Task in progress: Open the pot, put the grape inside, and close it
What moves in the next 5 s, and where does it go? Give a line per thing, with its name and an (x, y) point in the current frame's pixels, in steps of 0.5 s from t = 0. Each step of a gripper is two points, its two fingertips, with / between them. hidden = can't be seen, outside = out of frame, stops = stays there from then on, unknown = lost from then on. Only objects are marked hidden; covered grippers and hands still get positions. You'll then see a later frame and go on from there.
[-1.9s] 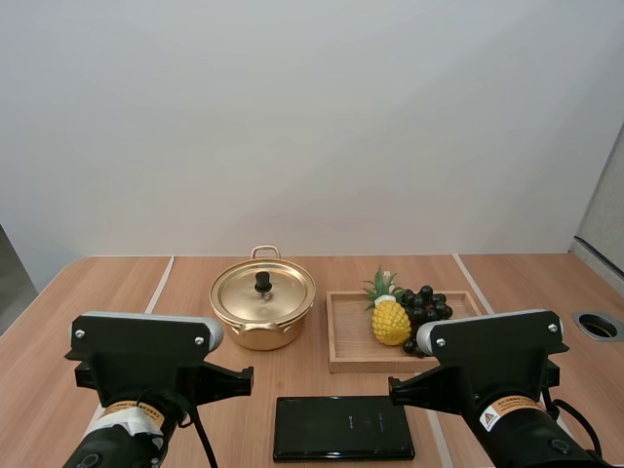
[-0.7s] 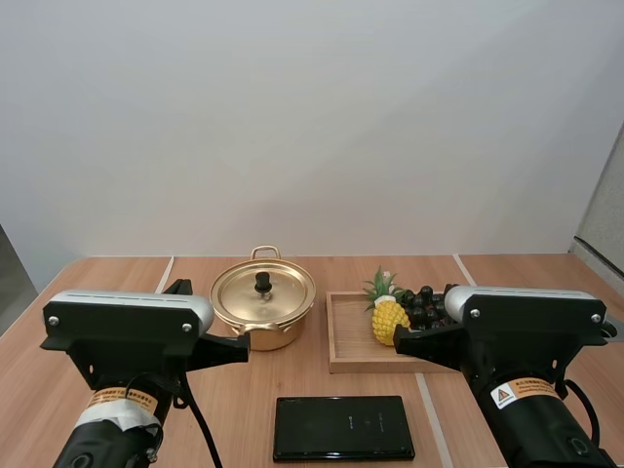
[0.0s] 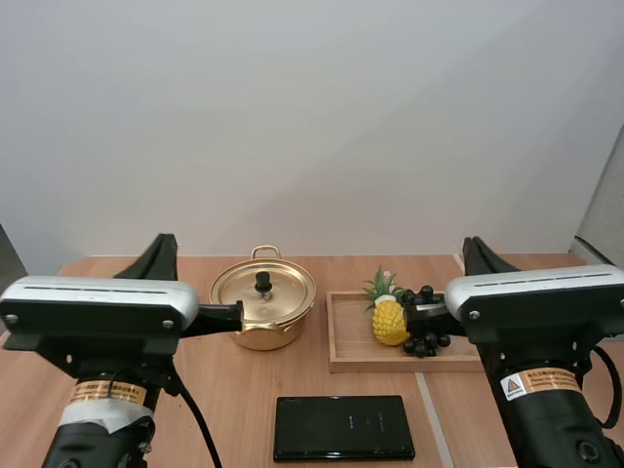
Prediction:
robot's left gripper: (166, 239)/(166, 239) (50, 21)/(50, 21) outside outside (199, 113)/(199, 113) (220, 156)/(220, 156) (208, 176)/(245, 180) (206, 174)/(254, 181) (215, 176)/(261, 183) (224, 236)/(267, 244) (233, 254)/(272, 268)
robot's right gripper: (478, 241)/(478, 241) (557, 57)/(557, 57) outside (475, 62)/(475, 62) (457, 184)/(459, 184) (456, 228)/(457, 227) (445, 229)/(476, 225) (434, 230)/(490, 224) stops

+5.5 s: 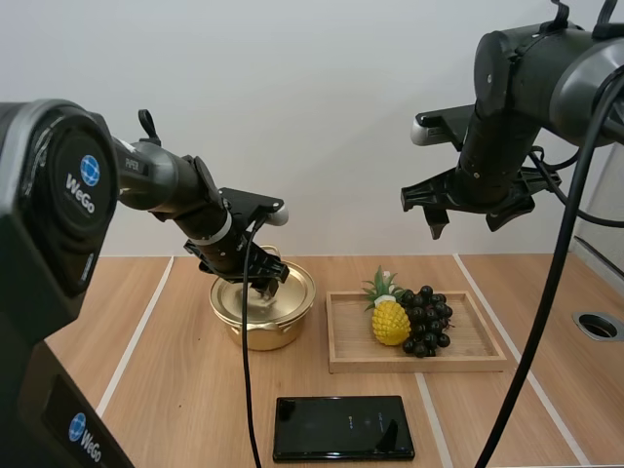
gold pot lid with black knob: (262, 292) (262, 292) (264, 292) (264, 263) (254, 201) (216, 82) hidden hidden hidden hidden hidden
bunch of black grapes: (425, 320) (425, 320) (425, 320) (425, 320) (425, 320) (425, 320) (425, 320) (425, 320) (425, 320) (431, 321) (438, 322)
robot's left gripper: (239, 279)/(276, 291) (245, 269)/(281, 281) (255, 278)/(280, 285) (263, 275)/(276, 278) (259, 188)/(274, 191) (214, 35)/(236, 40) outside outside outside stops
robot's right gripper: (435, 230)/(491, 224) (435, 230)/(491, 223) (435, 229)/(491, 223) (434, 229)/(490, 222) (434, 229)/(490, 222) (434, 229)/(490, 222) (427, 255)/(478, 248) (418, 303)/(466, 296) (411, 309)/(456, 303) (419, 327)/(462, 323) (424, 328)/(454, 327)

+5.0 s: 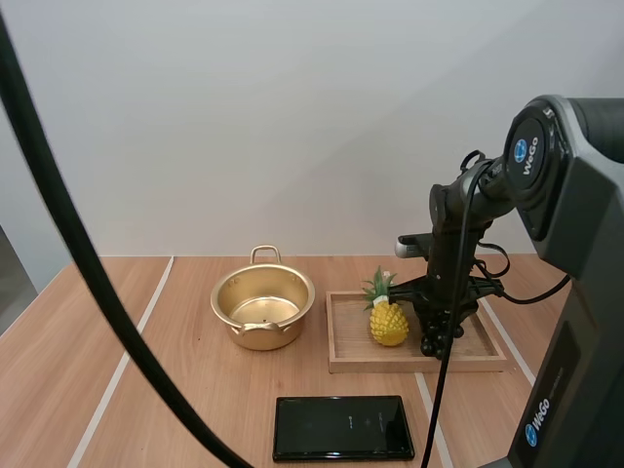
bunch of black grapes: (438, 322) (457, 216) (476, 111) (388, 109) (348, 125) (268, 197) (251, 225) (254, 249) (257, 273) (259, 290) (260, 294)
robot's right gripper: (424, 328)/(454, 327) (432, 266)/(462, 265) (456, 122)/(493, 120) (374, 125)/(403, 119) (334, 146)/(356, 135) (269, 221)/(286, 204) (244, 252)/(261, 233) (254, 276)/(268, 255) (260, 299)/(271, 278) (275, 301)/(285, 280) (265, 316)/(277, 296)

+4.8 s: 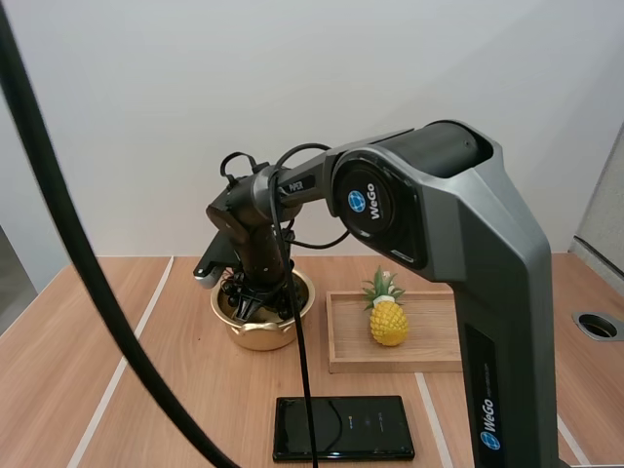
gold pot lid with black knob: hidden hidden hidden hidden hidden hidden hidden hidden hidden (206, 80) (229, 176)
robot's left gripper: outside outside outside outside outside outside outside outside outside (194, 57)/(215, 61) (225, 152)/(243, 156)
robot's right gripper: (272, 312)/(283, 291) (265, 316)/(276, 297) (262, 317)/(274, 298) (259, 325)/(282, 291) (249, 282)/(275, 249) (273, 193)/(308, 162) (348, 45)/(403, 30) outside outside outside outside

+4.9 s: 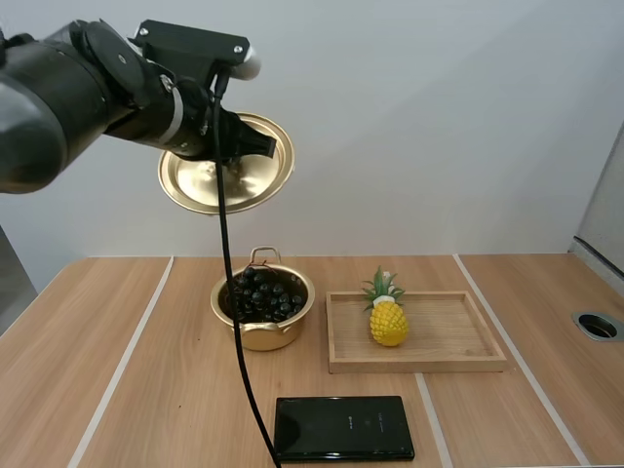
gold pot lid with black knob: (226, 163) (247, 215) (264, 246) (262, 268) (260, 283) (260, 289) stops
robot's left gripper: (219, 138)/(238, 142) (237, 199)/(253, 202) (261, 225)/(276, 228) (263, 252)/(277, 255) (261, 269)/(275, 272) (258, 277)/(271, 281) (258, 279)/(271, 283) (246, 276)/(281, 287) (243, 260)/(282, 267) (203, 109)/(254, 121) outside

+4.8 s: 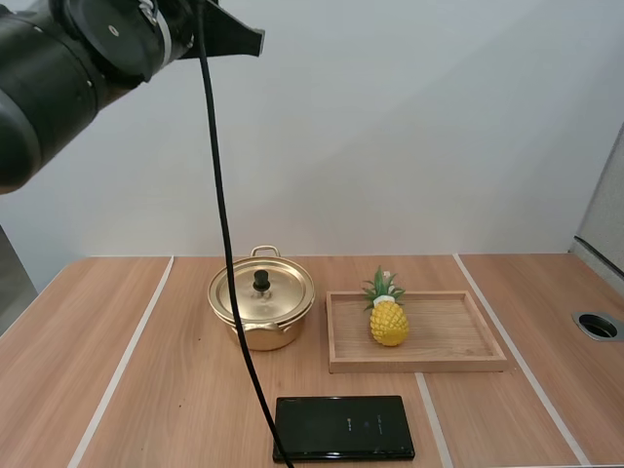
robot's left gripper: (185, 3)/(215, 11) outside outside outside outside outside (45, 34)/(45, 34) (124, 196)/(124, 196) (160, 244)/(160, 244) (200, 304)/(200, 304) (199, 307)/(199, 307)
robot's right gripper: outside outside outside outside outside outside (568, 101)/(568, 101) (485, 244)/(485, 244) (465, 257)/(465, 257) (447, 317)/(447, 317) (444, 343)/(444, 343)

